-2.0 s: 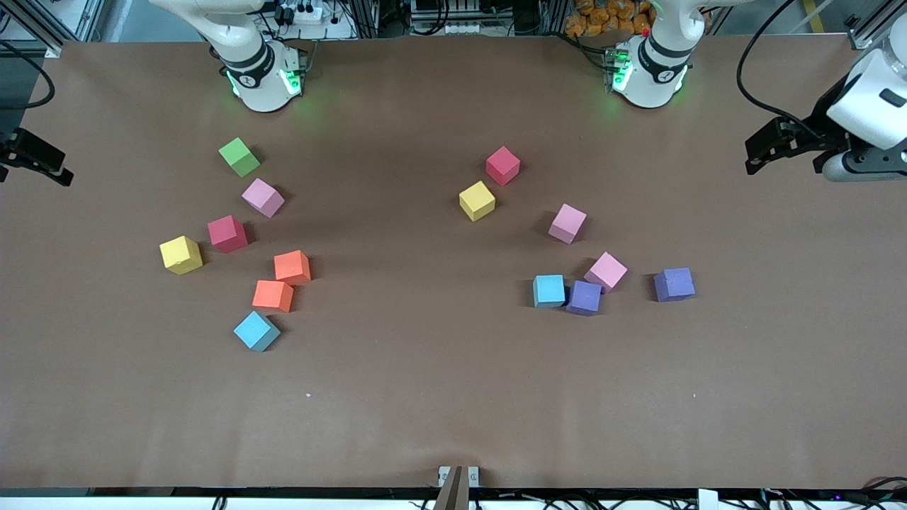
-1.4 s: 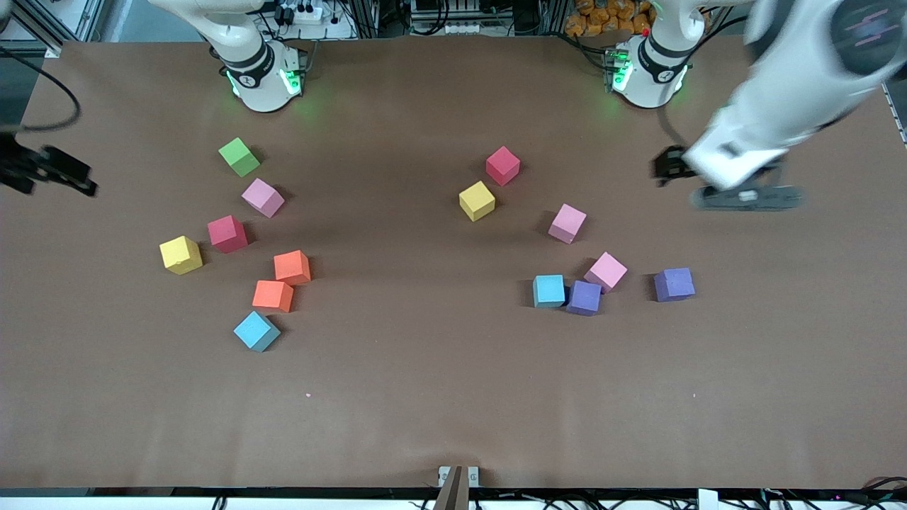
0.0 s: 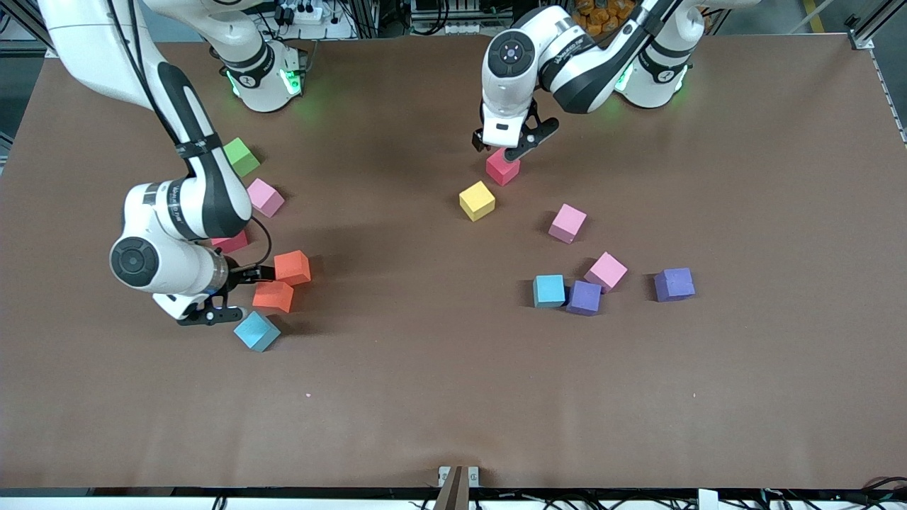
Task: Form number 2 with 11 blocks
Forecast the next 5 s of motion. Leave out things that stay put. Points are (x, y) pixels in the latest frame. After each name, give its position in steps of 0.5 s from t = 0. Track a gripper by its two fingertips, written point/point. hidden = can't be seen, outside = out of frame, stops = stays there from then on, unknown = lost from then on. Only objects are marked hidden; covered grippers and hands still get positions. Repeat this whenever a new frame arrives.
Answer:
red block: (503, 166) (503, 166) (503, 166) (503, 166) (503, 166) (503, 166) (503, 166) (503, 166) (503, 166) (488, 162) (458, 143)
orange block: (292, 268) (292, 268) (292, 268) (291, 268) (289, 269) (278, 265) (267, 259) (283, 251) hidden hidden hidden
robot's left gripper: (487, 147)/(518, 125) (489, 154)/(517, 131) (489, 155)/(516, 133) (488, 164)/(515, 141) (486, 168)/(512, 146) (485, 169)/(510, 146) (488, 172)/(513, 149) (488, 172)/(513, 150) (489, 172)/(513, 153) (489, 172)/(508, 160) (438, 132)/(460, 126)
robot's right gripper: (230, 281)/(269, 278) (257, 279)/(294, 274) (268, 276)/(304, 270) (269, 273)/(305, 267) (276, 275)/(298, 272) (264, 273)/(287, 268) (248, 263)/(268, 248) (295, 252)/(305, 229) (303, 238)/(310, 215) (290, 239)/(297, 216) (284, 240)/(291, 217)

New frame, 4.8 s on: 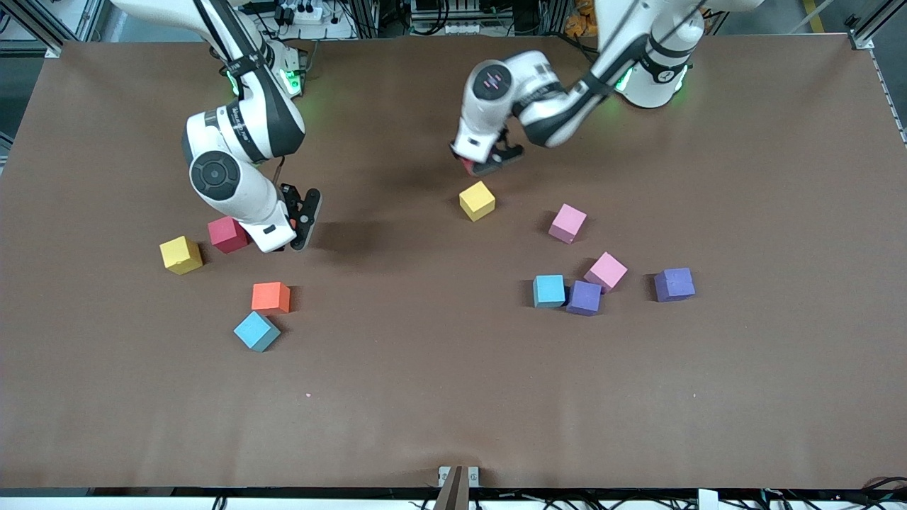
red block: (475, 159) (442, 128) (444, 147) stops
orange block: hidden hidden hidden hidden hidden hidden hidden (391, 164) (401, 158) (414, 149) (419, 145)
robot's left gripper: (466, 158)/(486, 149) (429, 121)/(451, 118) (433, 140)/(455, 140) (435, 138)/(456, 138) (428, 139)/(458, 137) (427, 161)/(462, 153) (454, 195)/(487, 181) (458, 204)/(490, 189) (460, 206)/(492, 190) (468, 207)/(488, 195) (471, 214)/(487, 198)
robot's right gripper: (289, 239)/(296, 216) (272, 244)/(278, 221) (271, 243)/(277, 220) (271, 243)/(277, 220) (271, 243)/(277, 220) (290, 238)/(293, 215) (352, 208)/(351, 186) (389, 176)/(391, 155) (408, 155)/(410, 135) (417, 153)/(420, 134) (420, 156)/(423, 137)

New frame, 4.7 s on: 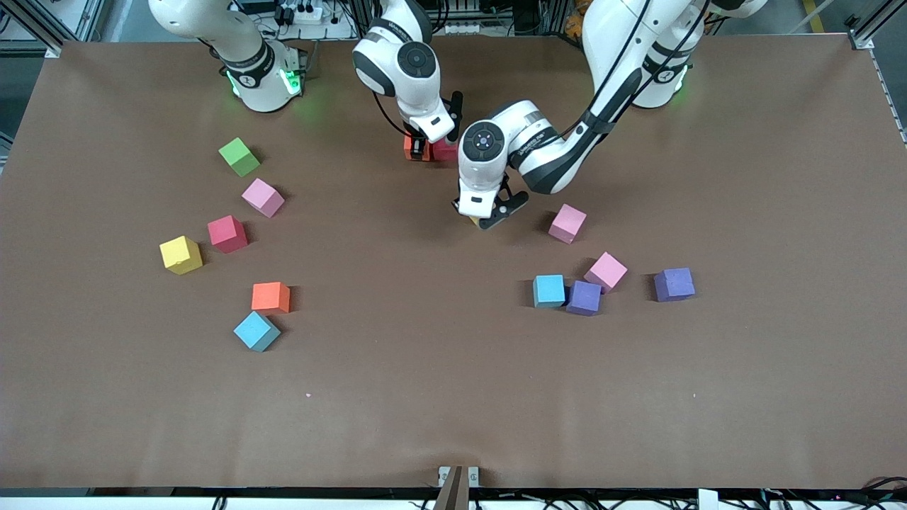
yellow block: (479, 205) (481, 198) (484, 191) (486, 183) (483, 175) (480, 167) (477, 160) (475, 158) (472, 156) (471, 150) (469, 147)
robot's left gripper: (469, 210)/(488, 197) (471, 214)/(485, 196) (481, 204)/(491, 187) (484, 187)/(490, 168) (487, 183)/(490, 163) (482, 177)/(485, 158) (474, 166)/(476, 146) (471, 163)/(473, 144) (470, 162)/(472, 142) (470, 156)/(472, 137) (467, 153)/(470, 134)
robot's right gripper: (419, 155)/(421, 135) (420, 156)/(423, 138) (423, 154)/(426, 135) (423, 154)/(428, 131) (421, 147)/(431, 116) (357, 178)/(380, 148) (265, 253)/(303, 236) (248, 281)/(286, 271) (241, 298)/(279, 291) (250, 301)/(287, 297) (255, 299)/(289, 299)

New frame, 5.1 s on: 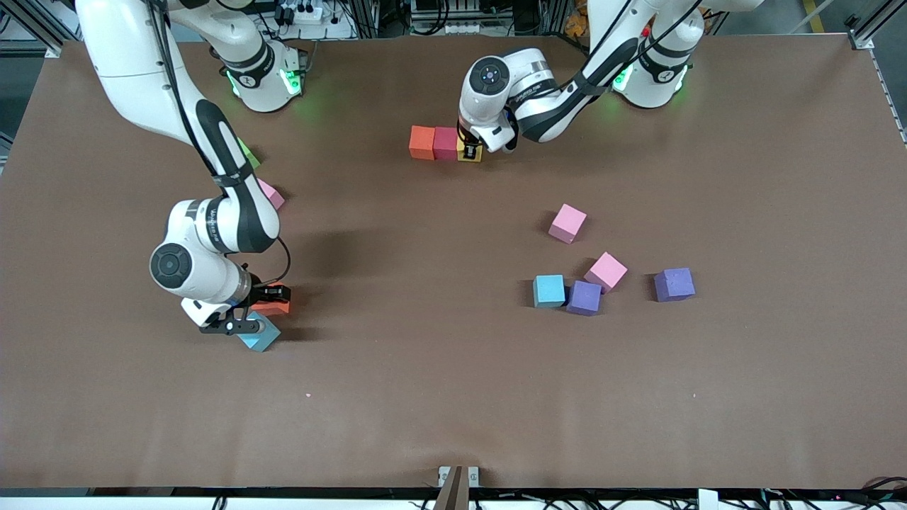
orange block: (271, 297) (274, 292) (324, 270) (396, 234) (429, 207) (453, 186) (469, 170) stops
robot's left gripper: (467, 153)/(470, 134) (467, 155)/(470, 128) (472, 161)/(474, 127) (481, 189)/(494, 152) (506, 226)/(537, 203) (517, 248)/(556, 238) (526, 268)/(565, 262) (522, 284)/(561, 279) (524, 288)/(562, 284) (531, 291)/(569, 288) (529, 292)/(560, 289)
robot's right gripper: (256, 300)/(285, 299) (261, 293)/(284, 292) (314, 268)/(339, 267) (381, 230)/(406, 231) (415, 206)/(439, 209) (446, 184)/(469, 187) (457, 171)/(479, 174) (458, 167)/(480, 170) (452, 164)/(481, 168) (448, 167)/(483, 174) (377, 218)/(412, 234)

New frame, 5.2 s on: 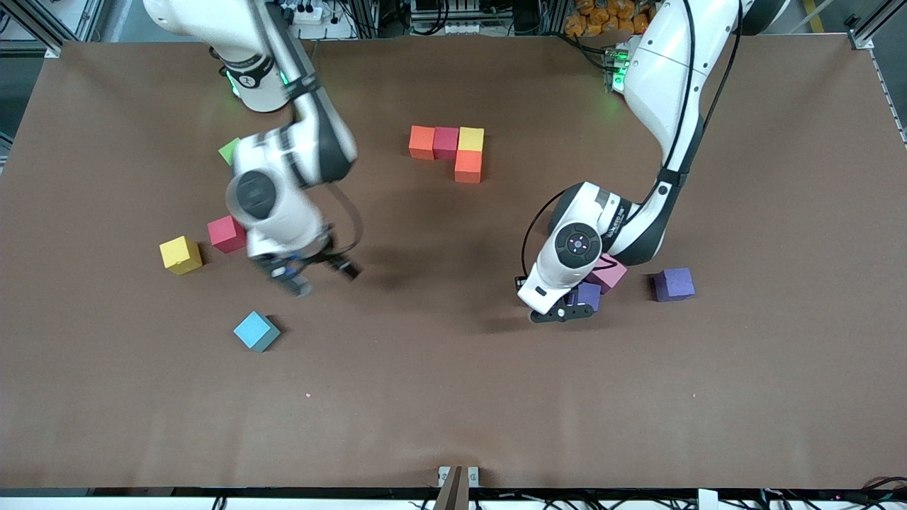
light blue block: hidden hidden (484, 248) (466, 208) (466, 197) (466, 195) (466, 194) (466, 192) hidden hidden (466, 191)
light blue block: (256, 331) (256, 331) (256, 331) (256, 331) (258, 333) (259, 334) (258, 333) (272, 318) (301, 289) (360, 252) (407, 222)
robot's left gripper: (529, 291)/(552, 289) (505, 277)/(527, 275) (463, 243)/(484, 242) (451, 208)/(471, 207) (454, 199)/(474, 198) (453, 194)/(473, 195) (455, 191)/(475, 192) (449, 190)/(482, 191) (449, 211)/(487, 208) (497, 239)/(537, 233) (528, 229)/(568, 234)
robot's right gripper: (321, 251)/(351, 274) (246, 288)/(267, 318) (236, 308)/(262, 333) (245, 316)/(271, 339) (244, 327)/(270, 350) (241, 325)/(267, 348) (250, 330)/(266, 344) (263, 318)/(279, 332) (292, 285)/(306, 299) (367, 245)/(378, 262) (401, 214)/(406, 233)

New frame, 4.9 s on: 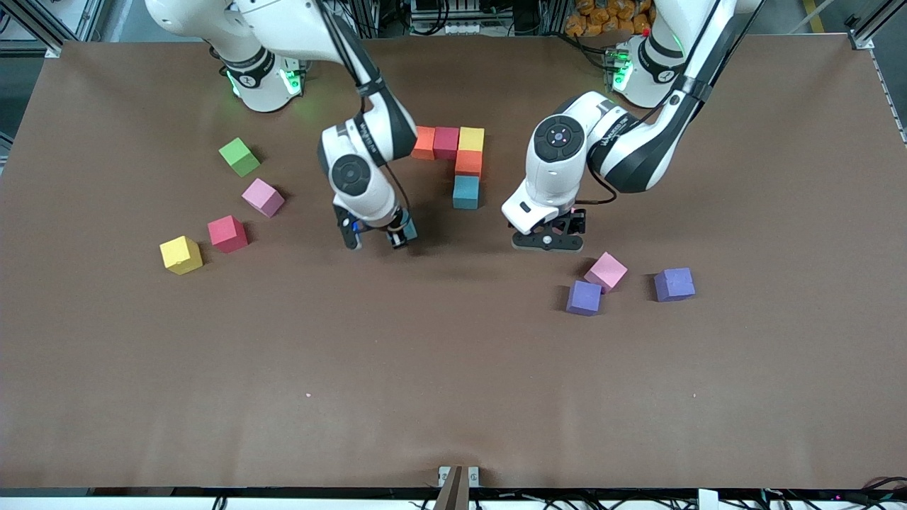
light blue block: (402, 228) (416, 210) (424, 200) (428, 196) (433, 195) (436, 194) stops
robot's left gripper: (523, 233)/(564, 236) (539, 225)/(576, 237) (547, 210)/(582, 223) (548, 207)/(582, 222) (546, 210)/(579, 226) (551, 215)/(584, 231) (552, 216)/(585, 233) (553, 216)/(586, 232) (552, 218)/(583, 233) (553, 229)/(573, 239) (545, 239)/(566, 247)
robot's right gripper: (395, 222)/(402, 240) (413, 202)/(415, 221) (421, 193)/(422, 212) (427, 190)/(427, 209) (432, 189)/(432, 208) (436, 188)/(436, 206) (437, 187)/(437, 206) (439, 178)/(438, 208) (436, 180)/(434, 212) (437, 171)/(435, 204) (406, 170)/(408, 207)

